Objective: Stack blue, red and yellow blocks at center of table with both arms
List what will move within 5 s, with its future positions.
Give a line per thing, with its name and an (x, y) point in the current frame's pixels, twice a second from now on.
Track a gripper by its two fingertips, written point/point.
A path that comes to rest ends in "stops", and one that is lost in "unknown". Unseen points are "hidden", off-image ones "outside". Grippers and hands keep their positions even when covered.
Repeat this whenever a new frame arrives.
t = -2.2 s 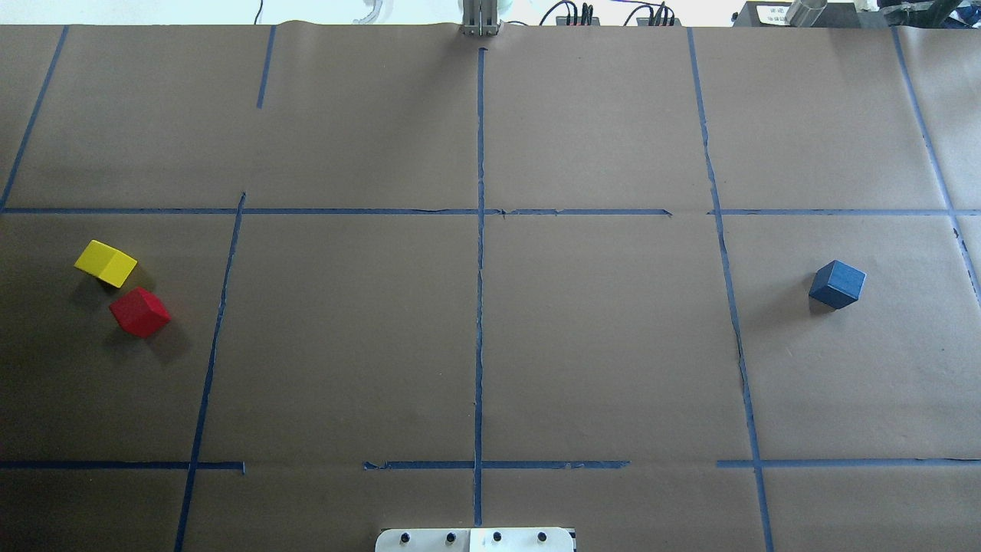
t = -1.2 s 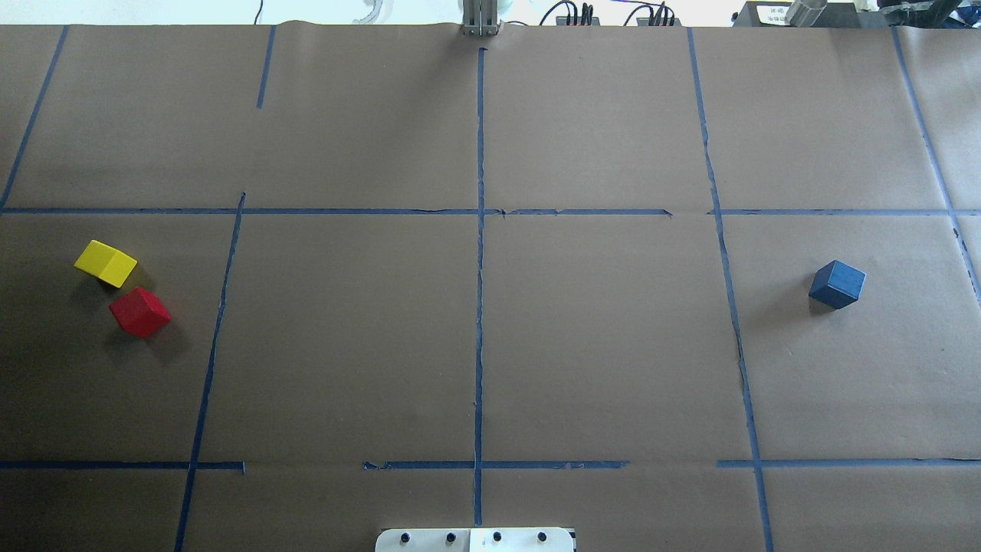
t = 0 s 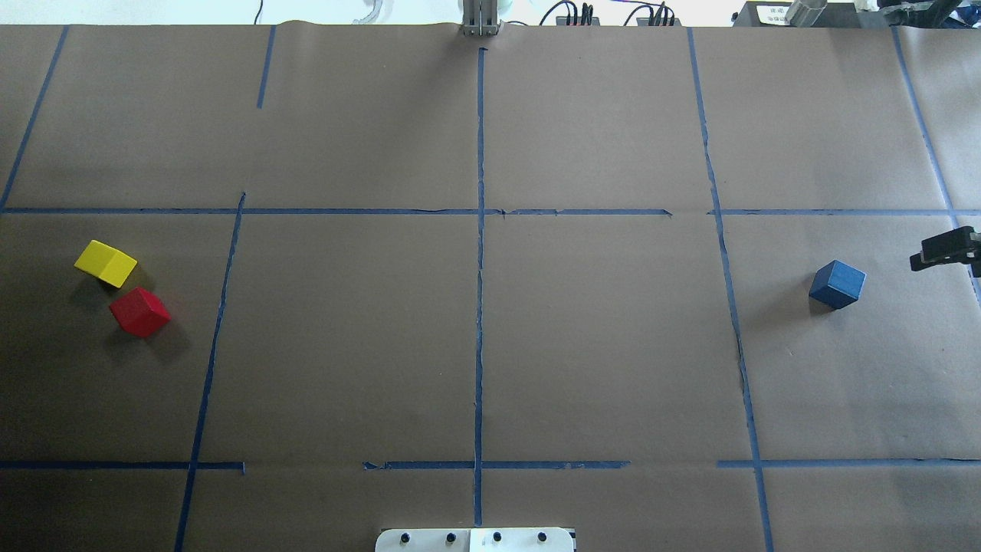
blue block: (837, 284) (837, 284) (837, 284) (829, 280) (821, 277) (715, 277) (559, 290) (500, 305) (485, 314) (479, 320) (477, 322)
robot's right gripper: (917, 264)/(974, 268) (852, 273)/(910, 288) (821, 274)/(877, 288) (816, 275)/(870, 289) (816, 277)/(848, 286) (702, 271)/(733, 278) (542, 288)/(575, 293) (478, 300)/(511, 304) (471, 313)/(504, 317) (464, 318)/(498, 321) (444, 320)/(501, 319)

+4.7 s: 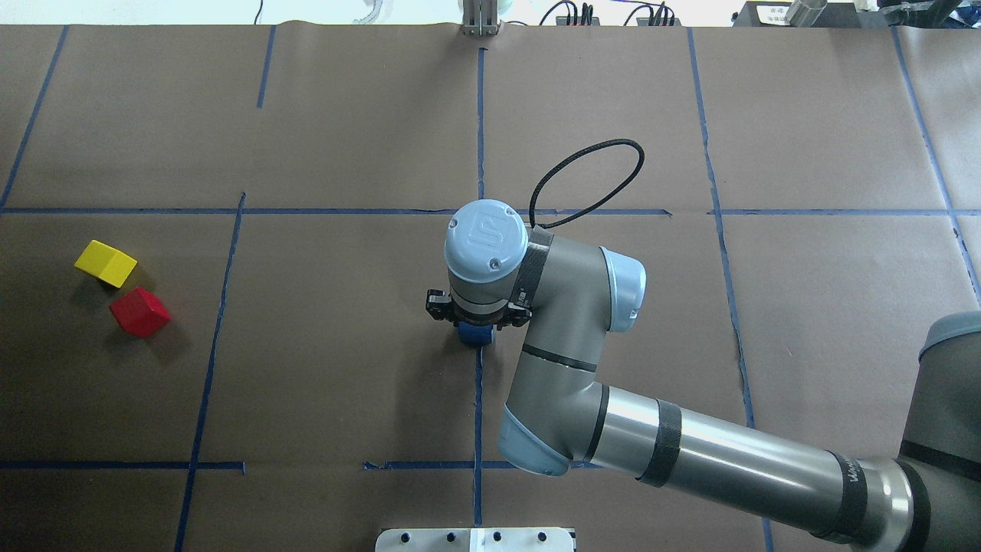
red block: (139, 313) (139, 313) (139, 313) (139, 313) (139, 313) (139, 313) (139, 313) (139, 313) (158, 305) (225, 299) (391, 296)
robot's left gripper: outside outside outside (18, 295)/(75, 275) (76, 326)/(131, 292) (99, 330)/(153, 294) (111, 329)/(163, 294) (122, 331)/(166, 302) (149, 318)/(179, 299) (253, 306)/(285, 293) (375, 300)/(411, 297)
robot's right gripper: (460, 321)/(496, 323) (441, 314)/(500, 312) (505, 278)/(568, 279) (567, 277)/(630, 280) (569, 280)/(631, 283) (567, 278)/(630, 280) (567, 277)/(630, 280) (568, 277)/(631, 280) (570, 277)/(634, 280) (612, 275)/(677, 278) (659, 261)/(724, 266)

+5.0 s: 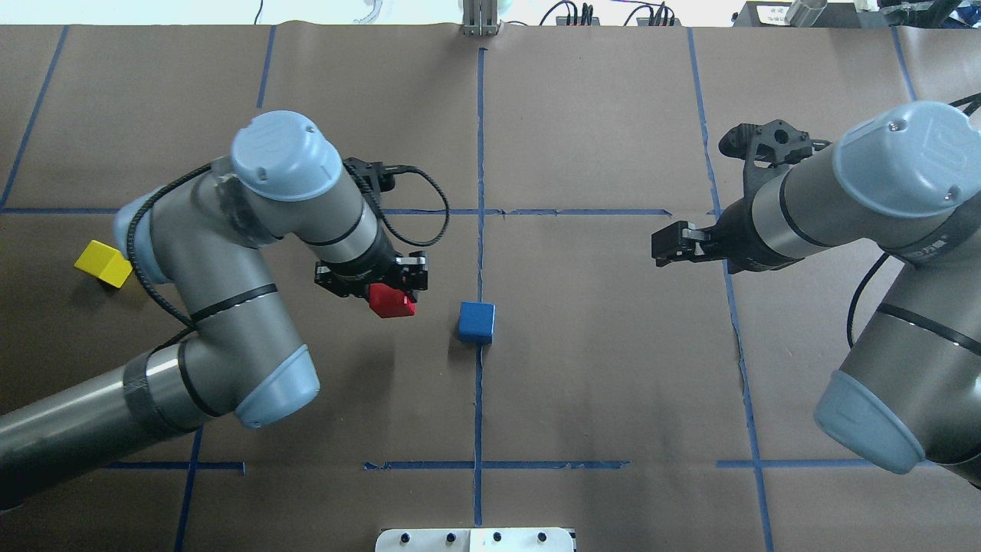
red block: (391, 296) (451, 293) (460, 305) (469, 313) stops
robot's left gripper: (375, 300)/(411, 297) (434, 296)/(469, 295) (447, 310)/(483, 309) (457, 320)/(492, 320) (460, 316)/(495, 316) (458, 316)/(494, 316) (454, 318)/(508, 320) (430, 283)/(495, 282) (290, 238)/(355, 250) (140, 216)/(195, 243) (95, 232)/(140, 261)
robot's right gripper: (659, 261)/(724, 266) (691, 259)/(757, 261) (688, 259)/(754, 261) (688, 258)/(753, 261) (688, 259)/(754, 261) (688, 259)/(754, 262) (687, 261)/(753, 264) (691, 263)/(756, 265) (720, 268)/(785, 267) (790, 265)/(856, 261) (814, 262)/(879, 257)

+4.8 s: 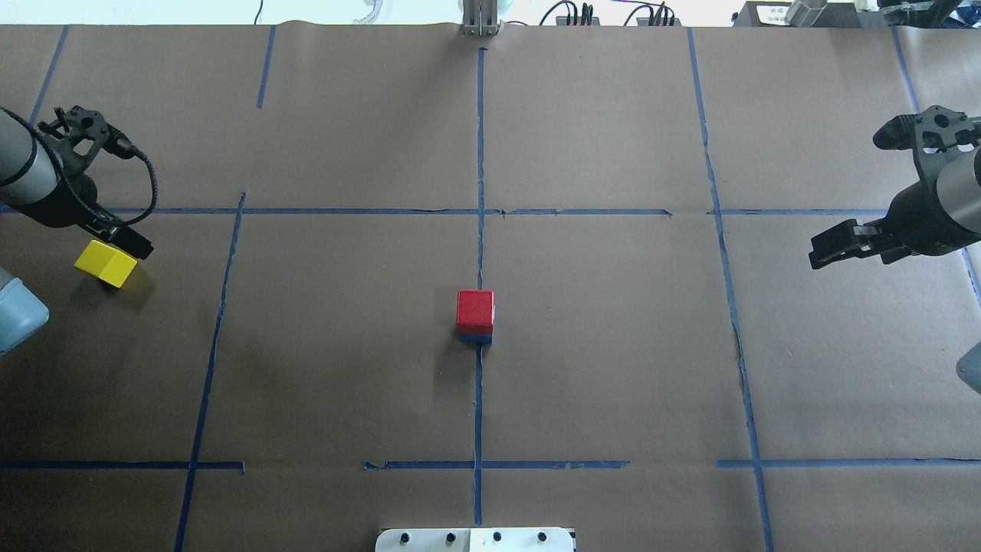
yellow block: (106, 264) (106, 264) (106, 264) (106, 264) (106, 264) (106, 264) (146, 235) (278, 260) (416, 297) (474, 307) (475, 302)
robot's left gripper: (103, 224)/(150, 253) (81, 245)/(127, 270) (66, 255)/(114, 276) (66, 259)/(115, 279) (81, 252)/(127, 271) (96, 254)/(126, 266) (140, 223)/(172, 232) (284, 242)/(322, 241) (403, 296)/(444, 293) (455, 300)/(494, 298) (454, 297)/(493, 295)
robot's right gripper: (812, 262)/(878, 257) (814, 261)/(880, 256) (813, 261)/(879, 256) (813, 262)/(879, 256) (812, 261)/(878, 256) (811, 261)/(876, 255) (817, 253)/(882, 248) (858, 226)/(921, 222) (872, 223)/(934, 218) stops

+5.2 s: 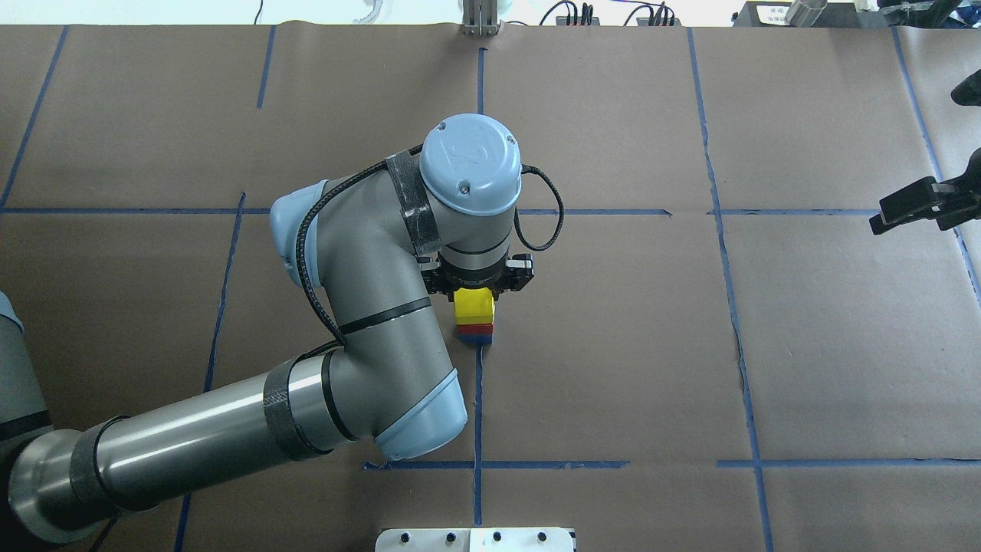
robot's left gripper: (454, 295)/(492, 294) (456, 295)/(494, 294) (450, 293)/(505, 291) (440, 286)/(507, 283) (316, 276)/(386, 280) (113, 245)/(179, 265) outside outside outside outside outside
robot's right gripper: (874, 227)/(936, 223) (874, 227)/(936, 223) (874, 227)/(936, 223) (874, 227)/(936, 223) (881, 227)/(943, 222) (967, 233)/outside outside outside outside outside outside

